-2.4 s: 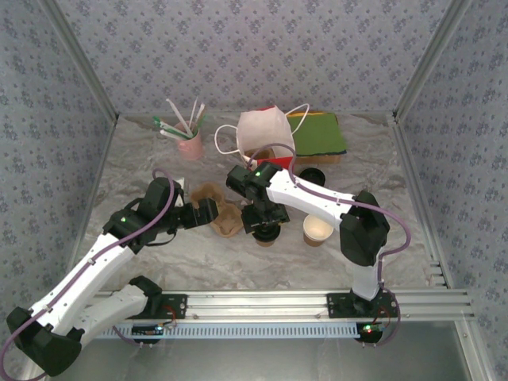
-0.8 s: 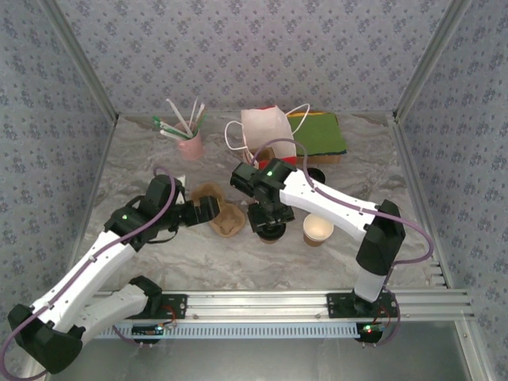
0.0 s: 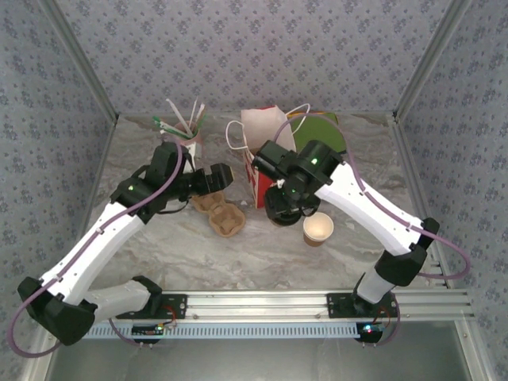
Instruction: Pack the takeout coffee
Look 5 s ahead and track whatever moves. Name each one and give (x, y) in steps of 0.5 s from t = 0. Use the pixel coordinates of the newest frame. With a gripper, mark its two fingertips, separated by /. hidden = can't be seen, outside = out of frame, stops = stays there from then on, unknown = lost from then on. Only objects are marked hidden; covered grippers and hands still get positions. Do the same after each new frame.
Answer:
brown coffee cup with black lid: (284, 213) (284, 185) (284, 164) (282, 156) (279, 149) (276, 144) (272, 146) (271, 151) (272, 160) (273, 175) (276, 189)
red paper bag with white handles: (268, 156) (268, 156) (268, 156) (268, 156) (268, 156) (268, 156) (268, 157) (269, 159) (271, 163) (274, 177) (273, 189)
robot's left gripper: (205, 184)/(230, 176) (216, 169)/(240, 161) (219, 169)/(244, 162) (219, 167)/(244, 160) (220, 166)/(245, 159) (220, 166)/(245, 160) (217, 166)/(242, 160) (213, 166)/(238, 159) (210, 169)/(236, 162) (204, 166)/(230, 159) (191, 160)/(218, 150)
robot's right gripper: (276, 211)/(298, 205) (274, 170)/(298, 167) (283, 161)/(305, 160) (288, 152)/(309, 153) (284, 142)/(305, 143) (273, 140)/(293, 141) (265, 141)/(284, 141) (261, 152)/(281, 150) (263, 167)/(283, 163) (263, 184)/(282, 178) (268, 200)/(288, 194)

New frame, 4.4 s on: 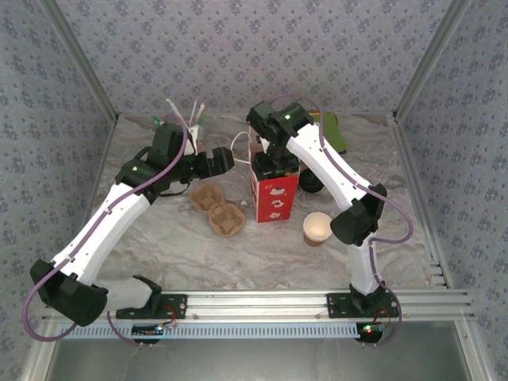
brown coffee cup with black lid: (273, 171) (275, 188) (280, 192) (279, 190) (277, 192) stops
red paper bag with white handles: (274, 174) (272, 188) (275, 191) stops
robot's left gripper: (206, 167)/(231, 160) (195, 159)/(221, 151) (188, 160)/(214, 150) (193, 170)/(218, 160) (194, 174)/(219, 164) (197, 181)/(221, 172) (204, 194)/(227, 186) stops
robot's right gripper: (263, 179)/(283, 175) (265, 198)/(284, 192) (272, 199)/(293, 194) (270, 190)/(290, 186) (267, 189)/(287, 186) (267, 196)/(287, 193) stops

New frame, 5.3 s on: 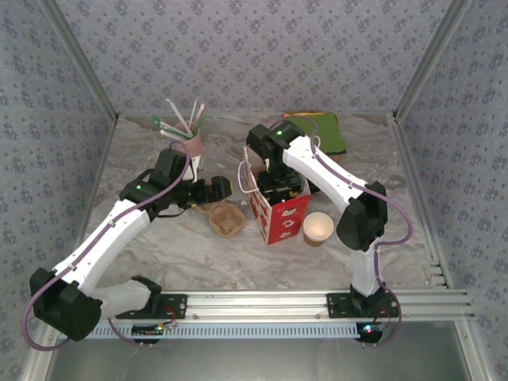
robot's right gripper: (269, 200)/(288, 196) (269, 200)/(288, 196) (269, 200)/(288, 196) (269, 200)/(289, 196) (270, 203)/(289, 199) (271, 207)/(291, 203) stops

